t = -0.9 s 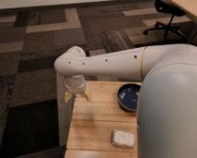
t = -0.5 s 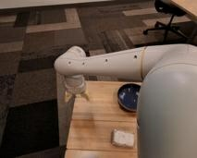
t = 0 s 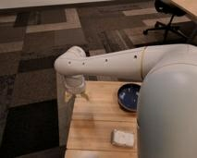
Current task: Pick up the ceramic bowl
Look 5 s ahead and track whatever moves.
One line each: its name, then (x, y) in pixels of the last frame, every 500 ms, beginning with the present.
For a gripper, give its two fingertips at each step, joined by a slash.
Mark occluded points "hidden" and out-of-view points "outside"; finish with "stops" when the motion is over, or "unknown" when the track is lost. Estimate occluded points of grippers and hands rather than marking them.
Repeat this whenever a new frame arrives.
robot's right gripper: (68, 104)/(87, 102) (68, 104)/(87, 102) (68, 104)/(87, 102) (68, 104)/(87, 102) (68, 104)/(87, 102) (68, 104)/(88, 102) (69, 104)/(88, 101) (75, 101)/(94, 98) (85, 98)/(104, 96) (104, 99)/(122, 95) (104, 99)/(122, 95)

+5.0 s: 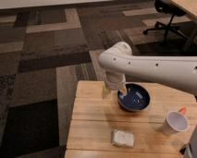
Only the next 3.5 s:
dark blue ceramic bowl: (134, 97) (134, 97) (134, 97) (134, 97) (134, 98) (135, 99) (137, 101) (138, 102)
robot's right gripper: (104, 99)/(122, 95) (109, 101)/(127, 97) (109, 102)/(126, 99) (110, 105)/(127, 101) (112, 106)/(128, 103) (114, 109)/(130, 106) (120, 107)/(124, 106) (117, 100)/(119, 100)

